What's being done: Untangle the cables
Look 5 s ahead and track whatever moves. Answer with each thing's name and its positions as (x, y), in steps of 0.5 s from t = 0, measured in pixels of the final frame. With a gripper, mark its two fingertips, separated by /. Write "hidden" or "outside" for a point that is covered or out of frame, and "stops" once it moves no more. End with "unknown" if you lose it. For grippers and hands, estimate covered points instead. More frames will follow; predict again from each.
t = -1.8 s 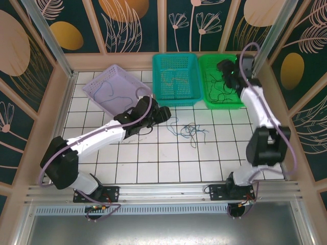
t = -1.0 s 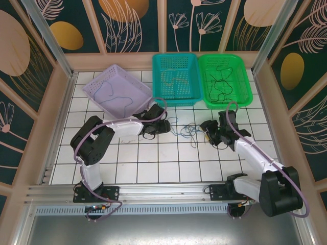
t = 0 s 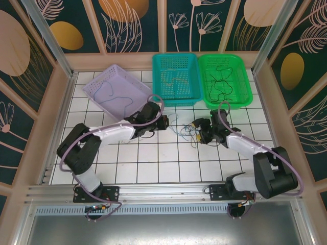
blue cable: (178, 127) (174, 123) (166, 118) (161, 115) (163, 113) (166, 109) (170, 108) (174, 108) (177, 109) stops
black cable: (191, 133) (190, 133) (175, 131) (165, 130) (168, 131) (177, 129) (183, 130) (188, 131) (192, 132) stops
blue cable: (193, 132) (189, 130) (175, 129) (166, 128) (169, 128) (179, 126) (187, 127) (193, 128) (197, 129) stops
robot's left gripper: (167, 122)/(167, 122) (165, 118)/(165, 118) (154, 98)/(154, 98) (156, 94)/(156, 94) (161, 92)/(161, 92) (160, 88)/(160, 88) (152, 73)/(152, 73) (153, 71)/(153, 71) (162, 87)/(162, 87) (169, 96)/(169, 96) (169, 96)/(169, 96)
robot's right gripper: (193, 125)/(197, 135) (190, 125)/(192, 132) (199, 127)/(201, 132) (196, 126)/(200, 133) (165, 117)/(166, 129) (168, 123)/(167, 126) (185, 128)/(185, 132) (197, 127)/(198, 135) (199, 109)/(200, 119) (181, 101)/(178, 113) (178, 107)/(176, 122)

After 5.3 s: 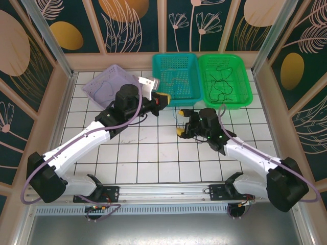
blue cable: (177, 111) (177, 112) (177, 112) (179, 111) (180, 110) (183, 106) (194, 90) (206, 74) (194, 76) (182, 79) (166, 78)
robot's left gripper: (169, 96)/(169, 96) (169, 96)/(169, 96) (168, 96)/(168, 96) (170, 98)/(170, 98) (171, 99)/(171, 99) (171, 103)/(171, 103) (170, 112)/(170, 112) (164, 84)/(175, 88) (168, 57)/(184, 64) (171, 56)/(181, 62) (168, 58)/(168, 58)
robot's right gripper: (179, 114)/(177, 127) (179, 107)/(176, 121) (185, 107)/(181, 123) (183, 103)/(179, 118) (181, 103)/(178, 116) (202, 88)/(202, 89) (225, 45)/(225, 45) (212, 26)/(212, 27) (192, 23)/(192, 23) (176, 30)/(176, 31) (175, 29)/(176, 33)

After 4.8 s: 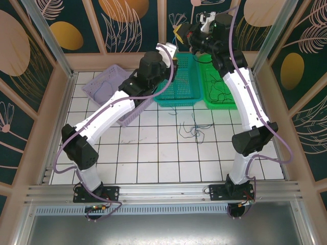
blue cable: (175, 80) (152, 74) (130, 68) (122, 71) (122, 81) (123, 91) (123, 95) stops
black cable: (192, 132) (192, 132) (192, 132) (192, 132) (192, 132) (192, 132) (192, 132) (192, 132) (191, 127) (185, 118) (176, 112)
blue cable: (197, 129) (197, 129) (197, 129) (197, 129) (197, 129) (197, 129) (197, 129) (197, 129) (196, 128) (187, 125) (173, 125)
robot's left gripper: (174, 58)/(174, 58) (146, 44)/(146, 44) (117, 23)/(117, 23) (111, 50)/(111, 50) (114, 84)/(114, 84) (110, 91)/(119, 87) (104, 79)/(115, 75) (159, 108)/(164, 107) (161, 117)/(167, 116) (152, 98)/(163, 94) (151, 96)/(160, 89)
robot's right gripper: (175, 31)/(175, 31) (183, 27)/(188, 38) (195, 47)/(200, 57) (193, 59)/(197, 69) (189, 66)/(194, 75) (189, 69)/(193, 78) (194, 83)/(199, 91) (198, 123)/(202, 130) (195, 134)/(195, 134) (185, 102)/(185, 102) (183, 96)/(183, 96)

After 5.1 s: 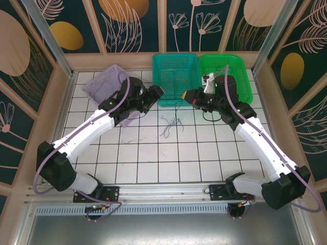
black cable: (174, 111) (176, 111) (178, 111) (179, 111) (180, 113) (180, 115) (181, 115) (182, 112) (184, 109) (188, 114) (191, 116)
blue cable: (171, 126) (173, 127) (176, 128) (178, 129) (178, 128) (177, 128) (177, 127) (178, 126) (179, 124) (181, 129) (183, 132)
robot's left gripper: (154, 102)/(162, 93) (166, 111)/(168, 99) (172, 103)/(172, 103) (168, 75)/(168, 75) (171, 75)/(171, 75) (175, 75)/(175, 75) (151, 76)/(163, 70) (154, 118)/(162, 109) (170, 123)/(177, 113) (172, 124)/(177, 118) (177, 127)/(183, 125)
robot's right gripper: (183, 96)/(183, 96) (182, 99)/(182, 99) (182, 100)/(182, 100) (188, 107)/(195, 110) (179, 95)/(188, 91) (169, 89)/(172, 87) (179, 77)/(180, 77) (187, 66)/(188, 66) (187, 71)/(187, 71) (191, 85)/(191, 85) (199, 83)/(199, 84)

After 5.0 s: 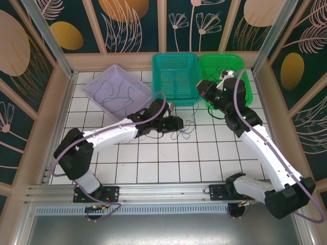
black cable: (191, 116) (192, 116) (194, 116) (198, 110) (214, 91) (229, 73) (229, 67) (238, 62) (244, 56) (252, 59) (245, 70)
blue cable: (183, 132) (183, 132) (182, 132) (176, 133) (168, 134) stops
robot's left gripper: (177, 127)/(183, 125) (178, 136)/(187, 136) (182, 133)/(186, 133) (176, 135)/(176, 135) (164, 136)/(164, 136) (165, 135)/(166, 135) stops
robot's right gripper: (199, 83)/(199, 84) (200, 86)/(200, 86) (201, 86)/(201, 86) (215, 73)/(216, 73) (237, 36)/(237, 36) (253, 5)/(253, 5) outside outside outside outside (262, 2)/(262, 2)

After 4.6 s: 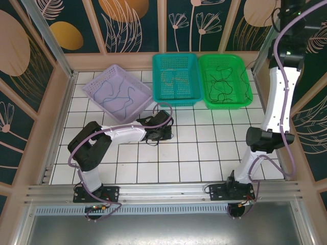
black cable: (254, 60) (243, 72) (232, 84) (225, 85) (225, 85) (223, 87) stops
blue cable: (167, 133) (168, 132) (169, 132) (170, 129) (170, 128) (170, 128) (172, 126) (177, 120) (181, 119) (182, 116) (181, 114)
robot's left gripper: (167, 134)/(167, 134) (167, 135)/(167, 135) (169, 133)/(169, 133) (168, 128)/(168, 128) (169, 127)/(169, 127) (169, 127)/(169, 127) (170, 125)/(170, 125) (175, 119)/(175, 119) (178, 118)/(178, 118) (176, 119)/(176, 119) (170, 118)/(170, 118)
robot's right gripper: outside (260, 6)/(260, 7) (238, 53)/(238, 53) (219, 61)/(226, 68) (220, 57)/(228, 64) (215, 85)/(225, 90) (216, 79)/(225, 85) (191, 109)/(195, 118) (181, 112)/(182, 122) (189, 112)/(189, 112) (201, 103)/(201, 104)

